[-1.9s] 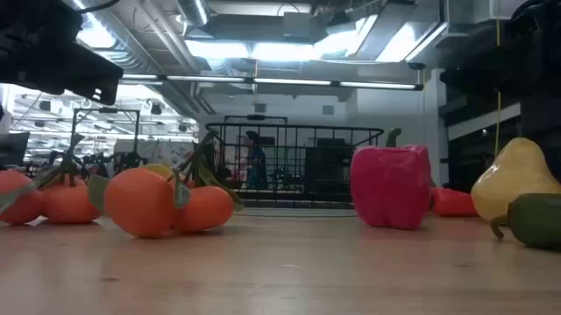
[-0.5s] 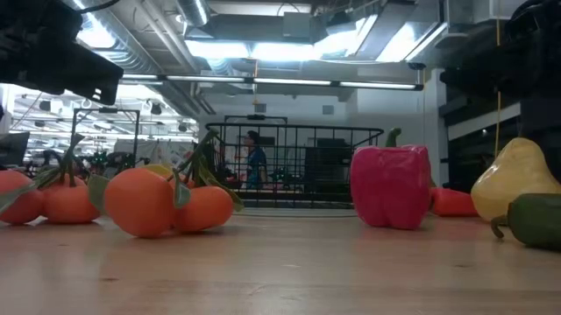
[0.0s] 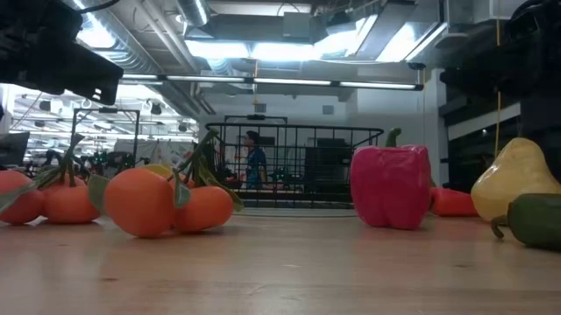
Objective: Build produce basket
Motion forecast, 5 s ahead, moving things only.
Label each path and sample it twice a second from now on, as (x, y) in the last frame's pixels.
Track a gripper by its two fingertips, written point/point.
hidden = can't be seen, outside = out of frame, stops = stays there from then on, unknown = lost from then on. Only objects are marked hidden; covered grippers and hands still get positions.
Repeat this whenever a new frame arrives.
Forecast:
robot's left gripper: (120, 70)/(115, 67) (120, 70)/(115, 67) outside outside outside outside outside outside (271, 23)/(272, 20) (215, 63)/(216, 60) (153, 79)/(154, 78)

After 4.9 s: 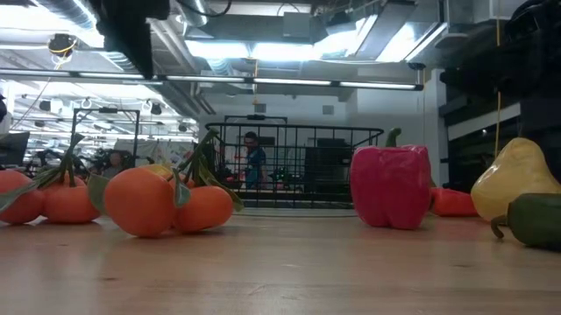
yellow star fruit: (154, 182) (154, 182) (154, 182) (154, 182) (154, 182) (154, 182) (154, 182) (153, 178) (149, 160) (145, 141) (166, 95)
robot's left gripper: (153, 78)/(153, 77) (156, 81)/(159, 79) (156, 91)/(162, 90) (162, 119)/(163, 122) (155, 149)/(154, 153) (156, 157)/(154, 161) (154, 162)/(153, 163) (154, 177)/(152, 179) (152, 177)/(151, 178) (137, 150)/(137, 150) (169, 80)/(169, 80)

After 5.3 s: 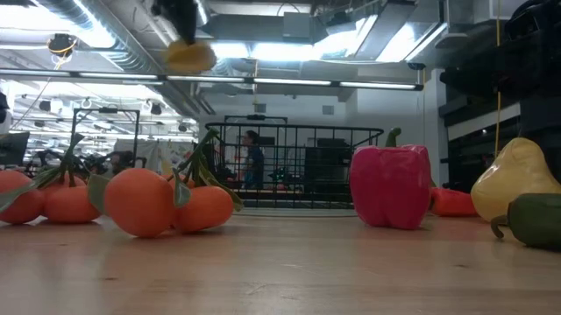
yellow star fruit: (189, 57) (252, 15) (271, 17) (290, 18) (301, 22) (298, 27) (295, 31) (296, 44) (297, 107) (289, 182) (288, 186)
robot's left gripper: (196, 47)/(196, 47) (253, 7)/(254, 7) outside outside (300, 19)/(300, 18) (297, 22)/(298, 21) (295, 24)/(295, 23) (287, 32)/(288, 29) (236, 47)/(238, 45) (173, 58)/(172, 58) (132, 60)/(132, 61)
robot's right gripper: (467, 70)/(446, 81) (467, 70)/(446, 81) (467, 70)/(446, 81) (470, 31)/(448, 55) outside outside/(352, 16) (313, 14)/(319, 30) (318, 36)/(319, 36) (322, 56)/(326, 60) (324, 65)/(330, 71) (348, 41)/(350, 54)

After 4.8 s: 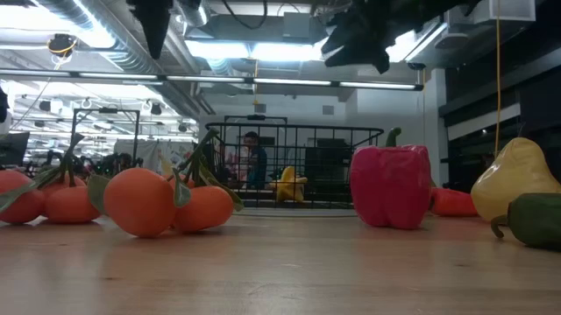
robot's left gripper: (157, 59)/(156, 59) (94, 78)/(99, 78) (97, 116)/(102, 115) (140, 127)/(141, 123) (124, 142)/(128, 139) (96, 175)/(101, 176) (103, 202)/(107, 200) (164, 137)/(168, 137) (138, 187)/(141, 189) (163, 161)/(163, 154) outside
robot's right gripper: (326, 51)/(330, 62) (409, 61)/(410, 74) (443, 84)/(446, 94) (441, 95)/(444, 106) (434, 87)/(437, 99) stops

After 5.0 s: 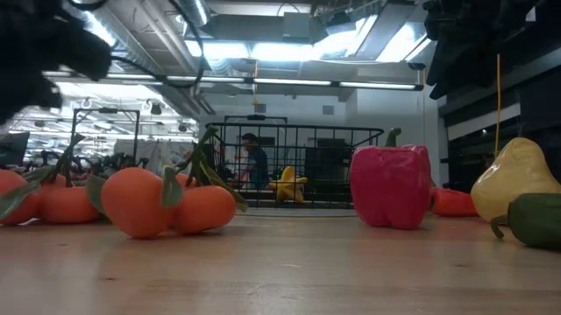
leafy tangerine cluster: (167, 199) (224, 207) (331, 209) (439, 211) (482, 212) stops
leafy tangerine cluster: (45, 195) (181, 192) (242, 195) (302, 197) (326, 199) stops
dark purple eggplant: hidden (167, 198) (186, 199) (205, 201) (220, 202) (232, 203) (237, 204) stops
robot's left gripper: outside (164, 194)/(164, 194) (196, 117)/(196, 117) (139, 185)/(139, 185) (260, 153)/(260, 153) (148, 76)/(148, 76) (134, 82)/(134, 82) (151, 61)/(151, 61) (144, 84)/(144, 84) (142, 102)/(142, 102) (142, 102)/(142, 102)
robot's right gripper: (432, 89)/(435, 100) (432, 88)/(434, 99) (433, 90)/(436, 100) (436, 103)/(439, 113) (436, 102)/(438, 112) (434, 100)/(437, 111) (430, 97)/(433, 107) (427, 93)/(428, 104) (424, 93)/(426, 103) (417, 117)/(424, 123) (414, 150)/(425, 151)

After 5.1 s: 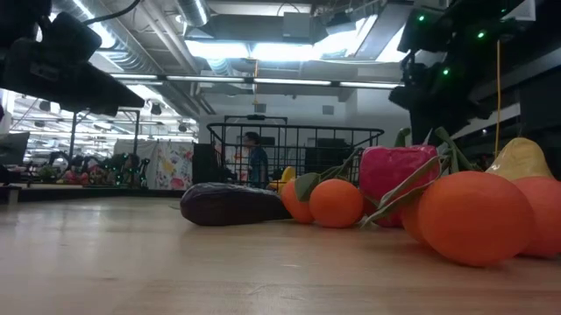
green pear: hidden hidden hidden hidden hidden hidden hidden (343, 25) (350, 22) (337, 76) (330, 178)
robot's right gripper: (413, 154)/(424, 155) (405, 167)/(416, 168) (404, 164)/(415, 165) (407, 159)/(418, 160) (410, 159)/(416, 160) (413, 157)/(413, 157) (403, 77)/(403, 77) (364, 5)/(364, 5) outside (332, 2)/(334, 3) (330, 3)/(334, 9)

